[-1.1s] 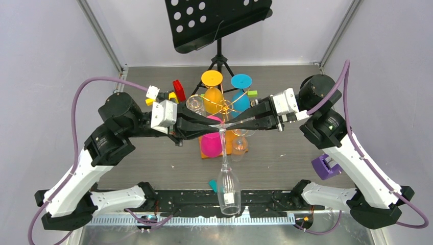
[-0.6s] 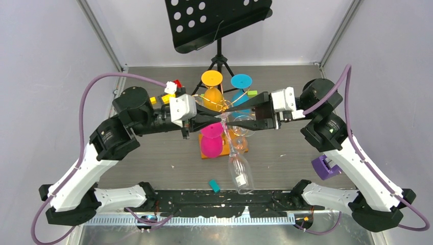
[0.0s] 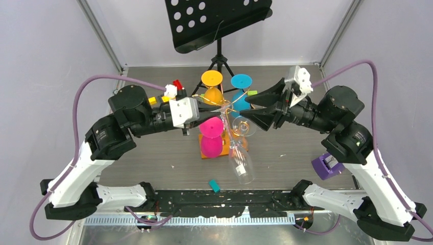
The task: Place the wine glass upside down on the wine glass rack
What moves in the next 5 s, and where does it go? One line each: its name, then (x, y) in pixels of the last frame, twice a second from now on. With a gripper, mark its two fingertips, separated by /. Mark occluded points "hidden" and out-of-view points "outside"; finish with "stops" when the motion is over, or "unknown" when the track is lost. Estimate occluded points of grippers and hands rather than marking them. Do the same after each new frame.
clear wine glass: (237, 149) (241, 146) (243, 143) (243, 141) (259, 135) (292, 114) (289, 101) (268, 105) (257, 113) (253, 114) (252, 117)
robot's left gripper: (221, 111)/(222, 112) (234, 113)/(234, 114) (234, 110)/(235, 111) (235, 107)/(236, 111) (218, 82)/(233, 113) (204, 79)/(221, 97) (212, 90)/(227, 105) (220, 95)/(232, 104) (223, 97)/(231, 103) (225, 99)/(232, 104) (226, 100)/(232, 104)
robot's right gripper: (240, 112)/(244, 99) (239, 136)/(241, 123) (235, 136)/(237, 127) (235, 131)/(236, 130) (255, 128)/(255, 126) (296, 103)/(298, 103) (286, 96)/(288, 95) (262, 99)/(263, 97) (254, 109)/(255, 107) (249, 110)/(250, 108) (248, 113)/(249, 112)

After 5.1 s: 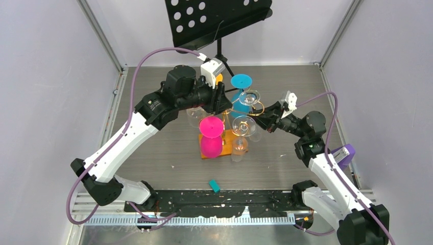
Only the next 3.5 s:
robot's left gripper: (226, 100)/(232, 104) (226, 100)/(232, 104) (226, 100)/(232, 105) (226, 101)/(233, 106) (225, 102)/(233, 107) (222, 95)/(231, 103) (184, 95)/(204, 106) (160, 131)/(181, 129)
robot's right gripper: (249, 114)/(249, 112) (253, 112)/(254, 111) (253, 112)/(255, 110) (251, 115)/(254, 111) (250, 118)/(256, 109) (252, 121)/(265, 105) (267, 118)/(286, 109) (284, 116)/(302, 119)

